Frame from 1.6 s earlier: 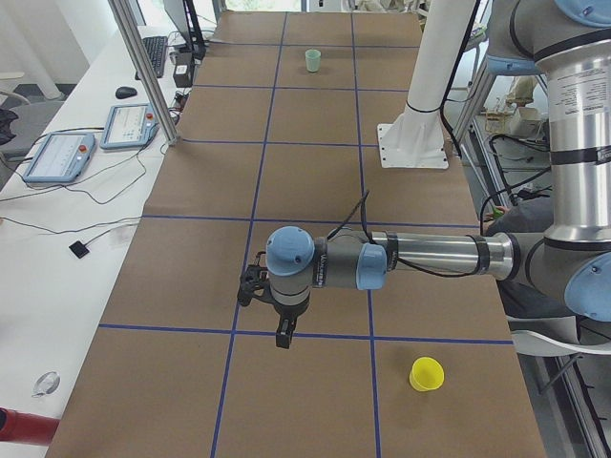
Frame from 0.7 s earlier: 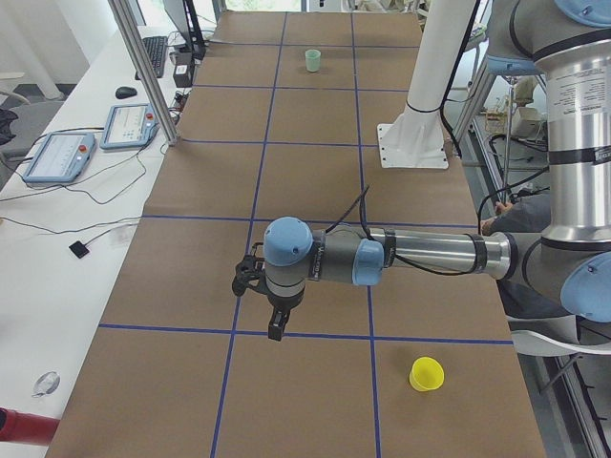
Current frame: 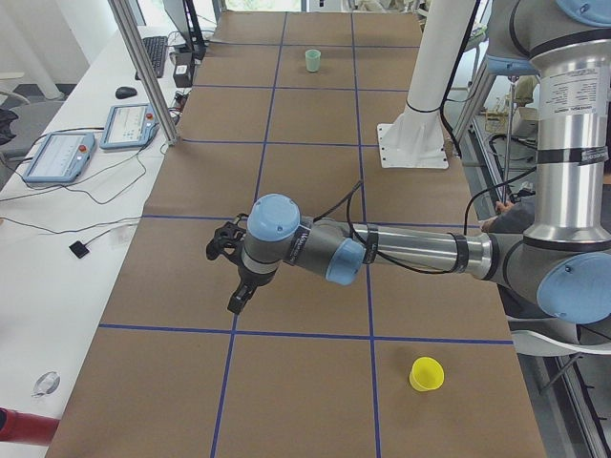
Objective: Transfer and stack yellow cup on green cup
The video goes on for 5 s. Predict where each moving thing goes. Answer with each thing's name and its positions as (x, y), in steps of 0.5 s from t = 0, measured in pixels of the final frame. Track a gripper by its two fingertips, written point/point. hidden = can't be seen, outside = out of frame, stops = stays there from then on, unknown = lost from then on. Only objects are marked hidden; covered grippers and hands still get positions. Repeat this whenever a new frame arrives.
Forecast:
robot's left gripper: (238, 308)/(258, 278) (220, 291)/(240, 262) (208, 282)/(227, 253) (193, 289)/(204, 258) (199, 320)/(201, 290) (225, 367)/(218, 339) (238, 387)/(223, 362) (267, 398)/(240, 382) (308, 401)/(272, 398) (348, 386)/(310, 397) (378, 350)/(345, 372)

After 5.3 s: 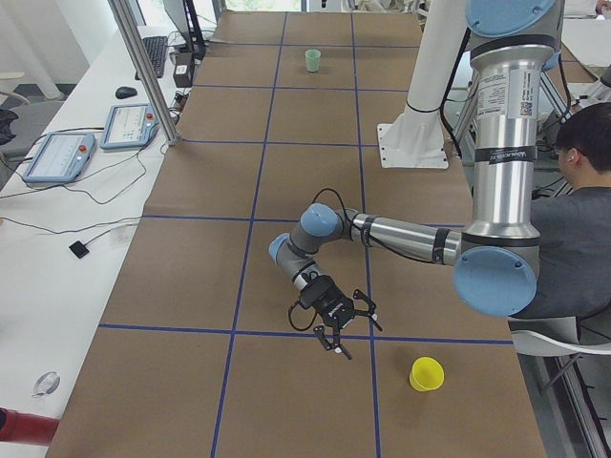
yellow cup: (426, 374) (426, 374) (426, 374) (426, 374) (426, 374) (426, 374) (429, 376) (432, 379) (433, 383) (435, 388) (437, 392)
robot's left gripper: (381, 333)/(353, 359) (385, 327)/(365, 356) (396, 333)/(383, 364) (405, 346)/(395, 379) (407, 349)/(398, 381) (413, 347)/(406, 379) (425, 353)/(419, 386) (432, 360)/(426, 394) (440, 368)/(435, 403) (444, 376)/(439, 412) (447, 382)/(443, 409)

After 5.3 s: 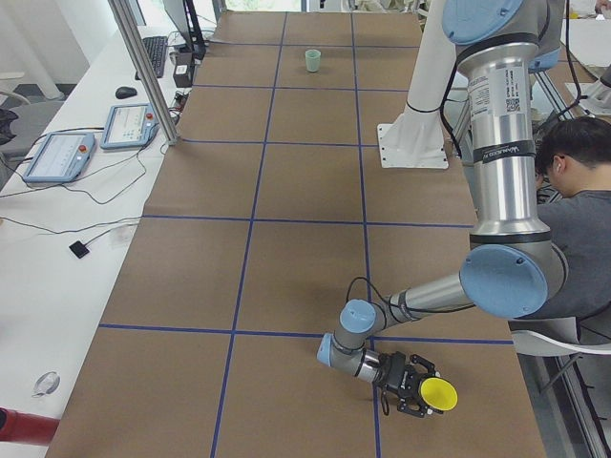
yellow cup: (438, 394) (444, 396) (433, 404) (399, 413) (355, 420) (316, 417) (280, 409) (248, 391) (220, 363) (193, 334) (178, 305)
robot's left gripper: (449, 385)/(444, 412) (462, 387)/(453, 414) (456, 401)/(441, 426) (430, 420)/(408, 441) (380, 429)/(352, 444) (334, 435)/(303, 441) (289, 427)/(260, 425) (259, 419)/(232, 411) (224, 397)/(203, 383) (191, 360)/(177, 343) (172, 325)/(163, 307)

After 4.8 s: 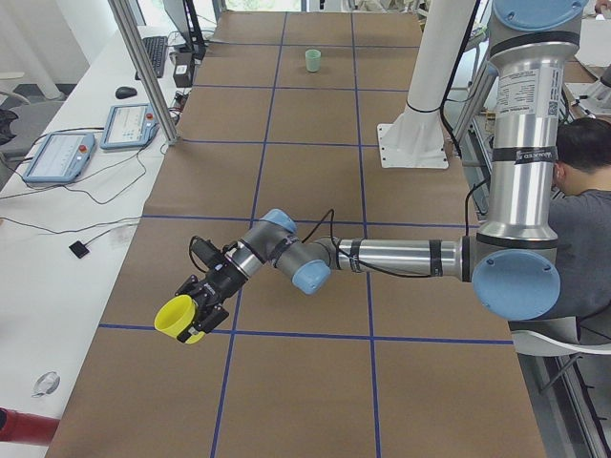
yellow cup: (179, 320) (177, 290) (176, 260) (175, 230) (195, 187) (225, 168) (256, 151) (285, 131) (311, 108) (321, 98) (319, 98)
robot's left gripper: (178, 341)/(167, 323) (166, 310)/(160, 290) (161, 282)/(160, 261) (167, 248)/(171, 227) (186, 201)/(197, 183) (214, 174)/(229, 162) (246, 155)/(264, 146) (286, 128)/(304, 123) (313, 107)/(330, 105) stops
robot's right gripper: (323, 12)/(320, 4) (323, 12)/(320, 4) (323, 12)/(320, 4) (323, 13)/(320, 4) (322, 13)/(320, 4) (322, 12)/(318, 4) (319, 12)/(315, 3) (316, 13)/(311, 7) (313, 12)/(307, 8) (296, 13)/(294, 11) (293, 22)/(293, 22)

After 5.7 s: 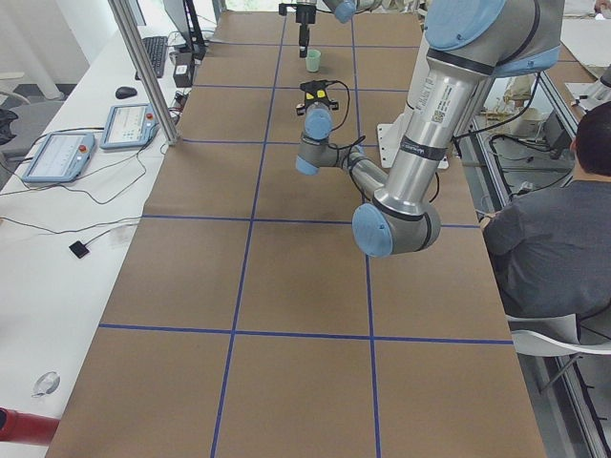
robot's right gripper: (303, 62)/(305, 61) (315, 79)/(318, 76) (322, 89)/(324, 85) (323, 91)/(324, 87) (323, 90)/(324, 86) (322, 91)/(324, 87) (321, 93)/(322, 89) (320, 96)/(321, 93) stops

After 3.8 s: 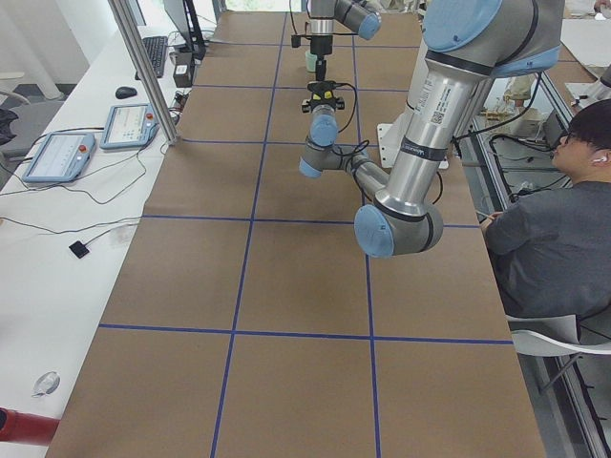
yellow cup: (323, 98) (323, 98) (322, 97) (312, 94) (303, 91) (294, 81) (285, 69) (276, 56) (280, 46) (290, 36) (300, 33)
robot's left gripper: (314, 99)/(332, 98) (315, 100)/(332, 99) (313, 99)/(334, 97) (311, 101)/(335, 99) (309, 102)/(333, 100) (289, 115)/(312, 110) (251, 147)/(273, 139) (233, 190)/(255, 183) (220, 259)/(241, 244) (227, 331)/(243, 305) (239, 353)/(253, 323)
robot's right gripper: (320, 97)/(321, 94) (320, 97)/(320, 96) (320, 97)/(320, 96) (319, 97)/(319, 97) (307, 90)/(308, 90) (290, 77)/(290, 77) (278, 62)/(278, 62) (277, 53)/(277, 52) (281, 42)/(281, 42) (290, 30)/(290, 30) (300, 32)/(300, 31)

